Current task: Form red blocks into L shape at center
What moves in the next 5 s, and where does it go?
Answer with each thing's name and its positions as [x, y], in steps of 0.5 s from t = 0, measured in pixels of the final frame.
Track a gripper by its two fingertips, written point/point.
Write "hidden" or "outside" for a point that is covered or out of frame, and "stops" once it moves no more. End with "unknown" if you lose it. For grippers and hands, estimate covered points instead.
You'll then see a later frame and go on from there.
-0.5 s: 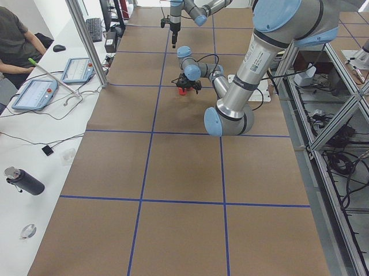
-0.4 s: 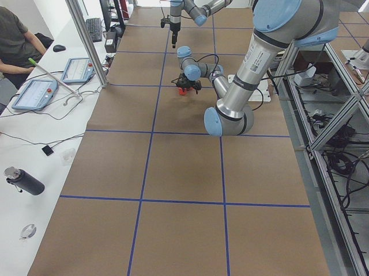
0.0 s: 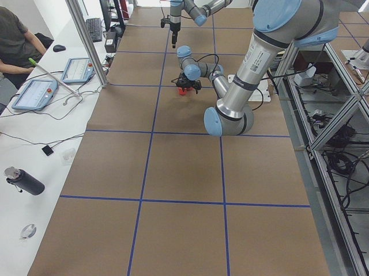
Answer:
robot's left gripper: [196, 94]/[184, 92] [191, 92]/[179, 89] [190, 105]/[180, 97] [178, 123]/[172, 112] [168, 147]/[166, 132] [162, 166]/[163, 148] [161, 175]/[162, 156] [160, 180]/[161, 161] stops
robot's right gripper: [173, 48]/[175, 42] [173, 47]/[174, 42] [170, 41]/[172, 35] [171, 28]/[172, 23] [174, 16]/[175, 11] [174, 9]/[175, 4] [176, 7]/[177, 3] stops

